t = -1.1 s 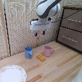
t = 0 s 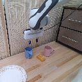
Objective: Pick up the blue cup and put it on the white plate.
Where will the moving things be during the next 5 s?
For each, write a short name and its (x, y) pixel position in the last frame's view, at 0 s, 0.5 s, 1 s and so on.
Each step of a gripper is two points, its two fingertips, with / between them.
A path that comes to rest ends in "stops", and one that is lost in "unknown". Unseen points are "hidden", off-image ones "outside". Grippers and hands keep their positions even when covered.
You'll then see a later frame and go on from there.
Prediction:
blue cup: (29, 53) (29, 53) (29, 53) (29, 53) (28, 51) (27, 48) (24, 45) (18, 45) (12, 51) (10, 61) (10, 68)
gripper: (37, 42)/(30, 43) (36, 46)/(30, 48) (35, 50)/(29, 52) (35, 52)/(30, 53) (33, 53)/(32, 53) (31, 49)/(31, 49) (28, 44)/(27, 44) (21, 43)/(20, 43) (15, 49)/(14, 49) (13, 58)/(13, 59) (13, 66)/(12, 66)

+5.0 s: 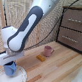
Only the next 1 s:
blue cup: (10, 68) (11, 71) (11, 70)
gripper: (13, 66)/(12, 66) (14, 69)/(13, 70) (15, 64)/(13, 65)

